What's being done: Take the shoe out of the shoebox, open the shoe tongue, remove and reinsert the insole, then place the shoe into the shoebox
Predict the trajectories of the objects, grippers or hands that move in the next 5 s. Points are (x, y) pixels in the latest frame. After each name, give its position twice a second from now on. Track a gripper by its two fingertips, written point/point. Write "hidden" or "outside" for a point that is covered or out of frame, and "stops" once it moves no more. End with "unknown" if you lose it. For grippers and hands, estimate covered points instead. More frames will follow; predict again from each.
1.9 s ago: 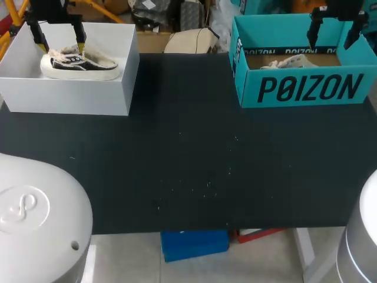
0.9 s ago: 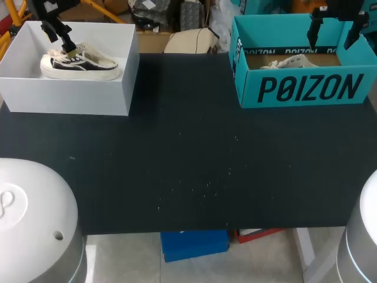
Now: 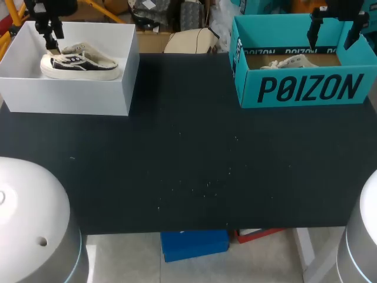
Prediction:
black and white canvas sneaker: (81, 64) (81, 64) (81, 64) (81, 64) (81, 64) (81, 64) (80, 50) (92, 28) (126, 30) (158, 67) (180, 104)
robot's left gripper: (61, 39)/(58, 54) (61, 47)/(58, 60) (70, 51)/(66, 62) (78, 60)/(75, 66) (85, 68)/(83, 73) (85, 72)/(85, 72) (83, 56)/(83, 56) (97, 32)/(97, 33) (138, 34)/(138, 35) (173, 71)/(173, 71) (191, 112)/(191, 113)

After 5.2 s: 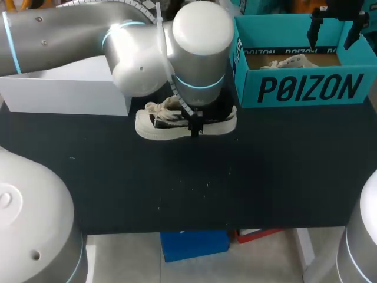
black and white canvas sneaker: (186, 119) (189, 144) (191, 147) stops
robot's left gripper: (195, 127)/(195, 128) (197, 151)/(197, 152) (209, 139)/(208, 147) (185, 119)/(185, 139) (150, 118)/(146, 145) (136, 122)/(132, 149) stops
robot's right gripper: (313, 49)/(343, 48) (313, 49)/(343, 48) (313, 49)/(343, 48) (313, 49)/(343, 48) (313, 49)/(343, 48) (313, 49)/(343, 48) (313, 49)/(343, 48) (291, 68)/(317, 61) (288, 79)/(304, 61) (275, 92)/(278, 69) (280, 95)/(279, 70)

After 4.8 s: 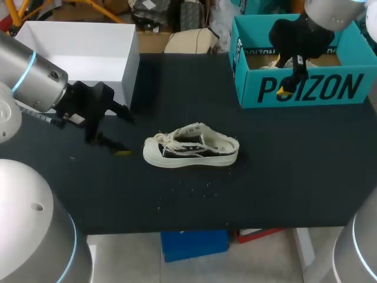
robot's right gripper: (279, 94)/(278, 69) (280, 95)/(279, 70) (280, 95)/(279, 70) (265, 113)/(264, 88) (249, 133)/(251, 107) (245, 146)/(246, 120) (238, 148)/(237, 124) (231, 157)/(231, 132) (225, 160)/(224, 137) (223, 163)/(223, 139) (222, 162)/(221, 143)

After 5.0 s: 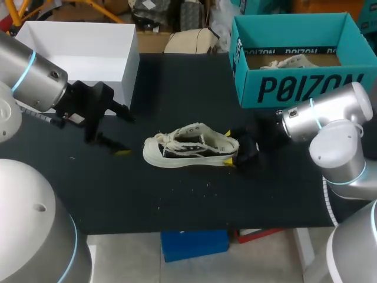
robot's left gripper: (135, 123)/(131, 150) (135, 125)/(139, 149) (140, 128)/(149, 149) (147, 125)/(166, 140) (156, 125)/(181, 134) (164, 122)/(193, 132) (171, 123)/(200, 134) (170, 122)/(200, 133) (180, 125)/(209, 136) (180, 126)/(208, 137) (189, 132)/(215, 144)

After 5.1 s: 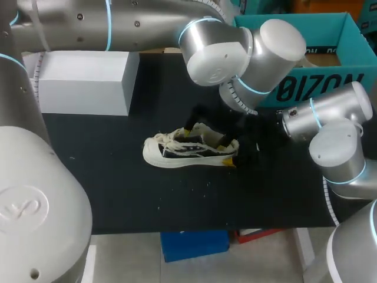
robot's left gripper: (188, 134)/(214, 146) (182, 139)/(203, 149) (191, 141)/(194, 143) (194, 133)/(195, 133) (182, 129)/(183, 129) (161, 137)/(161, 137) (150, 136)/(158, 138) (129, 133)/(157, 141) (123, 140)/(151, 147) (137, 127)/(158, 135) (178, 115)/(178, 116)

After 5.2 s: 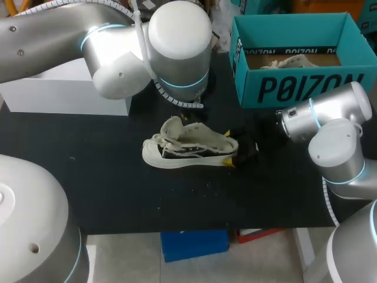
robot's left gripper: (187, 115)/(187, 115) (191, 116)/(191, 116) (188, 118)/(188, 118) (195, 122)/(195, 122) (200, 131)/(200, 131) (198, 132)/(198, 132) (203, 139)/(203, 139) (204, 145)/(204, 145) (203, 155)/(203, 155) (204, 159)/(204, 159) (203, 159)/(203, 161)

